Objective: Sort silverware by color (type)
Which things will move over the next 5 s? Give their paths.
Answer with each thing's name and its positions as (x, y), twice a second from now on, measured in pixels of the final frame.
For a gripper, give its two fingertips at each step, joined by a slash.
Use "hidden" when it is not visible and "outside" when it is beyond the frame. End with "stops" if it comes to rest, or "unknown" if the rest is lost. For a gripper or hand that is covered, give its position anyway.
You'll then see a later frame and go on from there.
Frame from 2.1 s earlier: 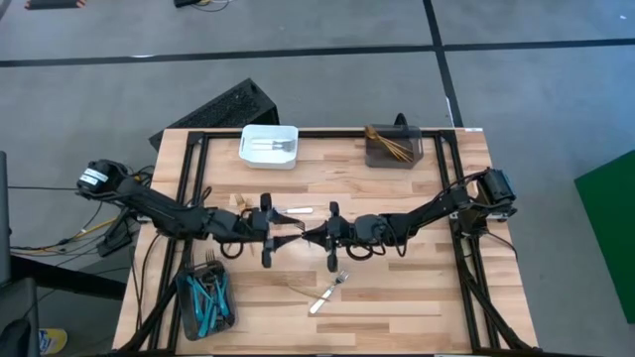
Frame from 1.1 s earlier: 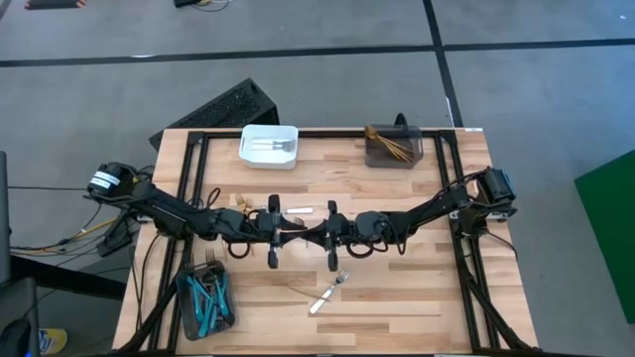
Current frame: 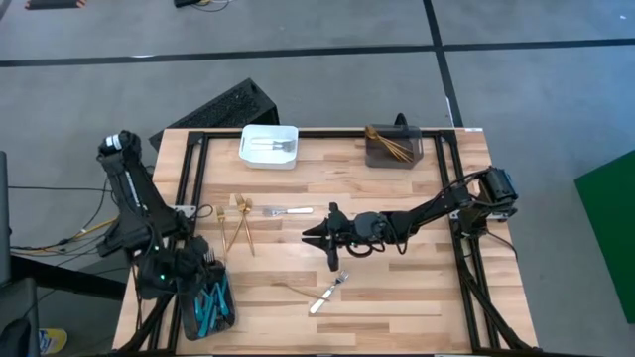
white-handled fork: (288, 211) (288, 211) (288, 211) (288, 211) (288, 211) (290, 209) (291, 160) (288, 148) (289, 151) (289, 156) (284, 155)
robot's left gripper: (223, 278)/(223, 278) (214, 268)/(215, 269) (220, 262)/(222, 269) (241, 228)/(245, 235) (262, 216)/(264, 223) (266, 190)/(270, 196) (268, 152)/(273, 157) (266, 149)/(271, 152) (271, 144)/(276, 148) (273, 145)/(276, 148) (272, 144)/(272, 144)
robot's right gripper: (302, 239)/(302, 233) (303, 240)/(304, 233) (302, 232)/(303, 226) (297, 208)/(300, 202) (291, 216)/(293, 207) (297, 214)/(298, 212) (291, 166)/(292, 164) (291, 150)/(292, 148) (297, 154)/(298, 151) (294, 161)/(295, 159) (294, 163)/(295, 161)

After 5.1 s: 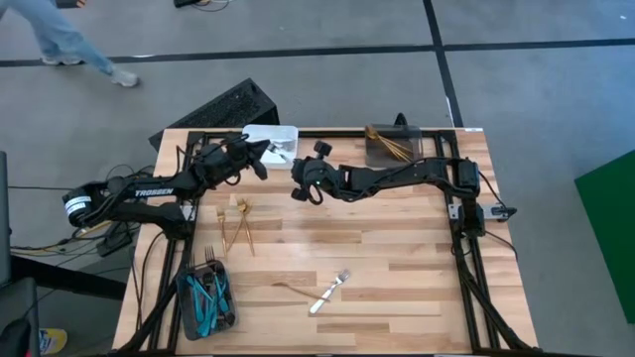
white-handled fork: (283, 155) (268, 141) stops
robot's left gripper: (269, 141)/(269, 141) (250, 125)/(250, 126) (248, 135)/(251, 136) (270, 152)/(273, 157) (287, 192)/(288, 199) (289, 202)/(290, 209) (288, 203)/(290, 210) (288, 203)/(290, 210) (287, 200)/(289, 207) (287, 200)/(289, 207) (285, 192)/(288, 198)
robot's right gripper: (294, 163)/(295, 161) (305, 166)/(307, 164) (297, 185)/(299, 183) (303, 225)/(304, 223) (322, 246)/(323, 243) (339, 259)/(344, 247) (344, 272)/(348, 262) (350, 272)/(354, 263) (360, 271)/(365, 261) (351, 275)/(356, 266) (348, 281)/(352, 274)

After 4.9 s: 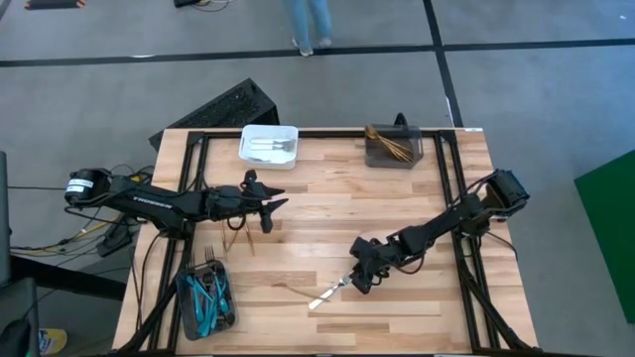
white-handled fork: (330, 292) (330, 282) (342, 241) (328, 201) (326, 202) (309, 185) (291, 168) (273, 151) stops
robot's left gripper: (285, 192)/(288, 198) (285, 191)/(287, 198) (295, 202)/(295, 209) (323, 198)/(325, 206) (328, 196)/(329, 201) (322, 192)/(322, 193) (277, 150)/(277, 152) (270, 139)/(274, 146) (261, 182)/(266, 190) (254, 199)/(259, 208) (251, 204)/(257, 209)
robot's right gripper: (349, 278)/(353, 270) (348, 280)/(349, 280) (342, 240)/(342, 240) (344, 204)/(344, 204) (341, 203)/(341, 202) (341, 203)/(343, 202) (345, 205)/(348, 202) (343, 208)/(347, 205) (343, 208)/(347, 205) (331, 209)/(334, 206) (330, 209)/(333, 205)

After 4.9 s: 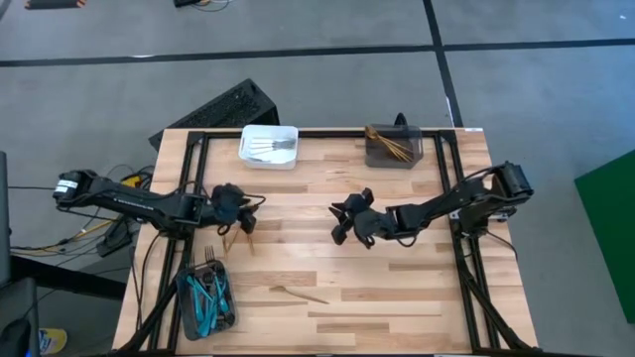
gold spoon: (246, 224) (248, 226) (253, 229) (257, 227) (272, 222) (310, 211) (327, 203) (338, 196) (356, 180) (385, 142) (388, 142)
gold spoon: (239, 225) (240, 226) (242, 227) (245, 229) (251, 231) stops
robot's left gripper: (251, 200)/(258, 206) (248, 209)/(256, 213) (245, 211)/(252, 217) (243, 220)/(252, 224) (262, 224)/(262, 224) (314, 206)/(314, 206) (325, 204)/(325, 204) (330, 202)/(330, 202) (303, 201)/(304, 207) (288, 208)/(289, 213) (279, 211)/(280, 213)
robot's right gripper: (329, 210)/(332, 206) (334, 207)/(338, 203) (336, 210)/(340, 206) (334, 214)/(338, 210) (334, 221)/(337, 217) (331, 223)/(334, 219) (318, 220)/(323, 207) (320, 205)/(321, 204) (350, 179)/(351, 178) (383, 141)/(384, 139) (394, 137)/(398, 134)

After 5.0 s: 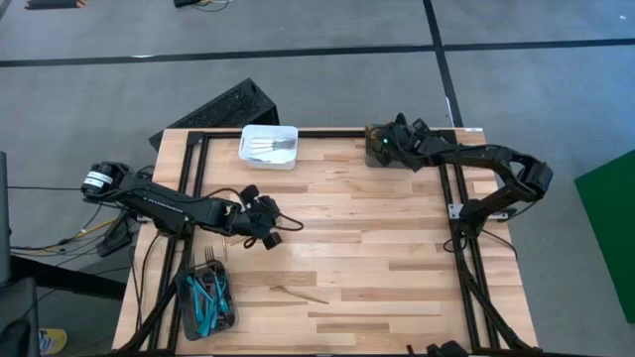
gold spoon: (254, 232) (254, 232) (254, 232) (255, 231) (255, 229) (258, 226) (278, 212) (299, 203) (304, 205) (315, 208) (339, 196)
robot's left gripper: (279, 211)/(280, 213) (270, 208)/(272, 211) (266, 215)/(269, 221) (268, 219)/(268, 220) (261, 215)/(262, 216) (260, 221)/(263, 227) (279, 211)/(279, 211) (307, 194)/(307, 194) (308, 202)/(308, 202) (309, 205)/(309, 205) (298, 193)/(299, 197)
robot's right gripper: (394, 137)/(398, 134) (365, 159)/(374, 152) (341, 182)/(348, 173) (342, 194)/(349, 186) (346, 201)/(354, 193) (348, 198)/(357, 189) (324, 211)/(330, 202) (307, 215)/(313, 205) (298, 218)/(302, 206) (301, 212)/(301, 210) (345, 189)/(345, 188)

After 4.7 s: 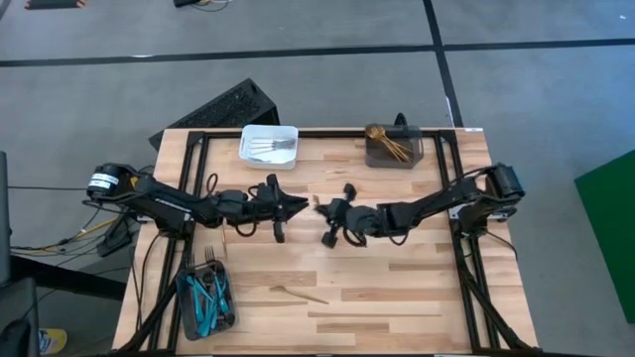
gold spoon: (320, 209) (352, 188) (383, 167) (385, 161) (388, 145) stops
robot's left gripper: (308, 200)/(308, 203) (280, 188)/(282, 191) (262, 177)/(264, 180) (268, 196)/(270, 199) (252, 194)/(254, 197) (248, 194)/(251, 196) (247, 193)/(250, 195) (248, 193)/(250, 196) (249, 201)/(251, 203) (244, 214)/(246, 216) (227, 215)/(230, 217)
robot's right gripper: (312, 209)/(313, 208) (366, 175)/(367, 173) (386, 164)/(387, 163) (393, 163)/(394, 162) (407, 143)/(407, 142) (399, 143)/(400, 142) (398, 141)/(399, 140) (392, 138)/(393, 137) (394, 137)/(397, 134) (354, 158)/(360, 151) (327, 186)/(331, 178)

